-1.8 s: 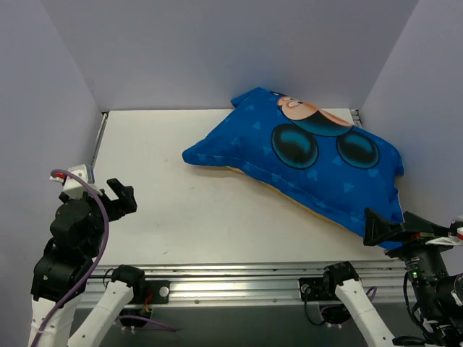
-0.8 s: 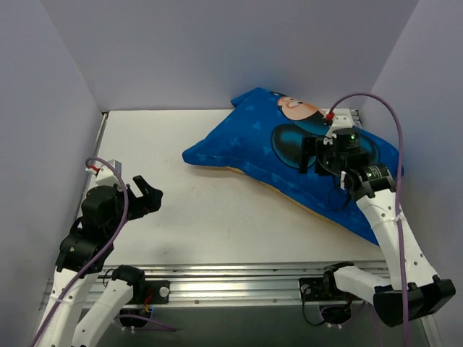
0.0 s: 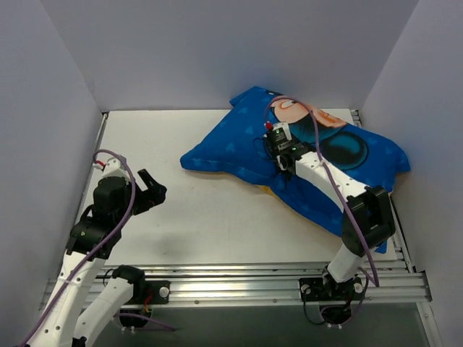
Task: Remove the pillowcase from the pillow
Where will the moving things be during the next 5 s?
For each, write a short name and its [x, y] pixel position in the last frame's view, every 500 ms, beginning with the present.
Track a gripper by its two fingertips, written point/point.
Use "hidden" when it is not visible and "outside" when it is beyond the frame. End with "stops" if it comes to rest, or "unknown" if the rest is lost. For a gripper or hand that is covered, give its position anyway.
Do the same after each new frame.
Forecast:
blue and orange Mickey pillowcase: [307, 162] [279, 176] [251, 190] [225, 202] [230, 196] [248, 177] [221, 193] [210, 204] [206, 205] [202, 192] [198, 185]
robot's left gripper: [143, 197]/[165, 188] [138, 191]/[162, 183] [148, 187]/[171, 179] [170, 199]/[190, 190] [177, 207]/[193, 195] [201, 180]/[216, 166] [158, 194]/[173, 180] [124, 211]/[143, 197] [157, 204]/[177, 191] [161, 213]/[176, 198] [160, 179]/[177, 170]
robot's right gripper: [284, 167]/[284, 167] [201, 182]/[202, 182] [234, 141]/[258, 141] [257, 158]/[275, 164] [244, 159]/[244, 159] [224, 129]/[224, 129] [175, 198]/[176, 198] [161, 195]/[177, 182] [240, 196]/[261, 192] [223, 177]/[243, 175] [239, 147]/[259, 146]

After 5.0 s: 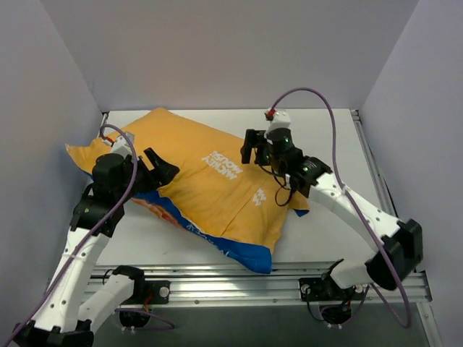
blue and orange Mickey pillowcase: [198, 185] [193, 183] [184, 181] [176, 181] stops
robot's left gripper: [160, 176]/[178, 168] [184, 189]/[204, 187] [174, 220]/[193, 214] [175, 221]/[194, 216] [178, 186]/[198, 187] [217, 164]/[238, 175] [226, 162]/[242, 174] [229, 163]/[229, 163] [210, 158]/[210, 158] [209, 167]/[209, 167] [208, 171]/[208, 171]
robot's right gripper: [242, 149]/[263, 149] [270, 185]/[290, 187] [244, 172]/[263, 173] [212, 158]/[231, 156] [231, 147]/[252, 147] [265, 168]/[286, 174] [254, 177]/[271, 182] [258, 182]/[258, 182] [277, 185]/[277, 185] [269, 168]/[286, 173] [245, 171]/[265, 174]

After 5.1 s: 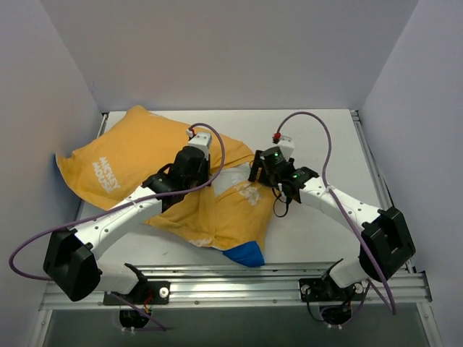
robot's left gripper: [208, 172]/[208, 172] [209, 175]/[209, 175] [219, 159]/[239, 169] [259, 149]/[273, 161] [254, 159]/[266, 169] [248, 161]/[266, 176] [254, 172]/[254, 172] [252, 173]/[252, 173] [244, 174]/[244, 174] [239, 162]/[239, 162] [252, 158]/[252, 158]
robot's right gripper: [253, 173]/[270, 177] [272, 188]/[274, 189] [265, 180]/[265, 180] [262, 179]/[262, 179] [263, 181]/[263, 181] [266, 181]/[266, 181] [267, 179]/[269, 179] [269, 168]/[269, 168] [277, 170]/[277, 170] [274, 175]/[275, 175] [284, 162]/[284, 162]

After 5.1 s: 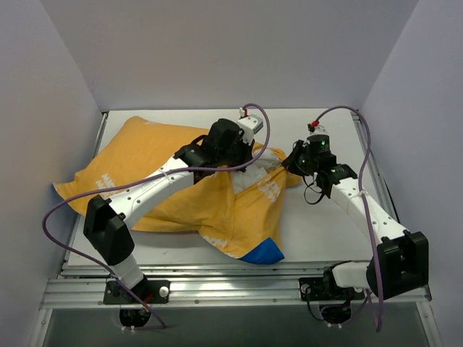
blue and orange Mickey pillowcase: [179, 187] [167, 194] [197, 185] [201, 186] [199, 184] [196, 175] [196, 175] [193, 172] stops
white pillow: [185, 182] [175, 189] [202, 181] [205, 181] [203, 180] [201, 171] [201, 172] [203, 169] stops
robot's left gripper: [251, 160]/[251, 160] [233, 180]/[233, 181] [232, 161]/[232, 161] [224, 155]/[246, 162] [201, 173]/[223, 171] [205, 161]/[227, 160] [242, 172]/[265, 177] [238, 172]/[246, 171] [224, 164]/[230, 162] [233, 150]/[253, 159] [271, 166]/[285, 185]
robot's right gripper: [284, 163]/[284, 163] [274, 176]/[274, 176] [291, 174]/[292, 175] [291, 162]/[311, 168] [262, 193]/[282, 197] [267, 190]/[272, 192] [268, 190]/[273, 191] [275, 194]/[275, 194] [280, 201]/[280, 201] [272, 202]/[272, 202] [271, 199]/[271, 199]

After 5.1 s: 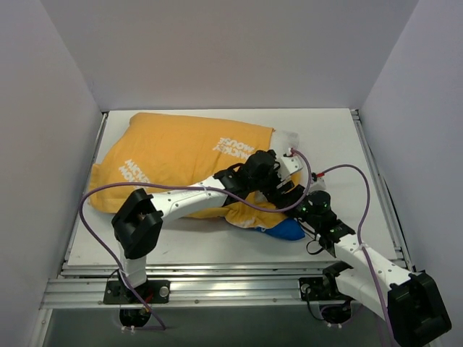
blue and orange Mickey pillowcase: [193, 171] [192, 171] [189, 170] [186, 171] [183, 174] [184, 178] [181, 178] [179, 181] [200, 166] [197, 161] [196, 160]
white pillow: [203, 167] [203, 167] [198, 165] [195, 165] [195, 166] [197, 168] [193, 175] [192, 178] [207, 166] [204, 161] [203, 160]
robot's left gripper: [270, 169]/[282, 189] [272, 177]/[275, 182] [267, 167]/[267, 167] [252, 157]/[252, 157] [243, 147]/[243, 147] [256, 151]/[256, 151] [201, 136]/[225, 135] [159, 189]/[182, 181] [177, 153]/[199, 146] [171, 200]/[187, 188] [185, 206]/[195, 195]
robot's right gripper: [271, 199]/[271, 199] [274, 200]/[274, 200] [277, 197]/[277, 197] [277, 199]/[277, 199] [279, 206]/[279, 206] [268, 208]/[271, 209] [280, 195]/[300, 202] [257, 197]/[275, 200] [245, 207]/[246, 207] [238, 199]/[238, 199] [237, 198]/[237, 198]

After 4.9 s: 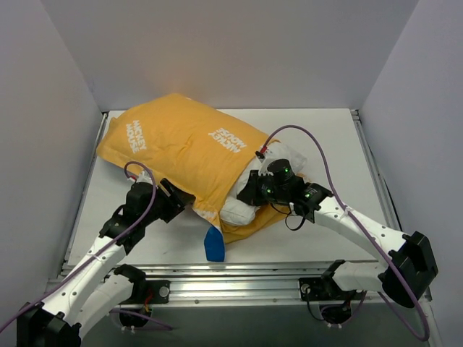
blue and orange Mickey pillowcase: [196, 160] [195, 160] [192, 159] [186, 162] [181, 164] [181, 163] [201, 161] [251, 156] [249, 150] stops
white pillow: [203, 160] [202, 160] [202, 160] [206, 165] [199, 179] [200, 179] [207, 186] [230, 168] [230, 161] stops
robot's left gripper: [184, 207]/[194, 196] [190, 204]/[198, 194] [188, 194]/[188, 194] [174, 179]/[174, 179] [150, 193]/[160, 185] [151, 188]/[172, 177] [168, 179]/[189, 174] [185, 144]/[208, 141] [161, 159]/[186, 162] [201, 197]/[224, 206] [210, 199]/[224, 203]
robot's right gripper: [237, 198]/[237, 198] [235, 199]/[235, 199] [243, 195]/[243, 195] [270, 180]/[270, 180] [251, 204]/[267, 198] [250, 172]/[270, 169] [221, 230]/[231, 224] [202, 211]/[215, 205] [207, 171]/[228, 165] [239, 191]/[261, 187] [229, 206]/[250, 200]

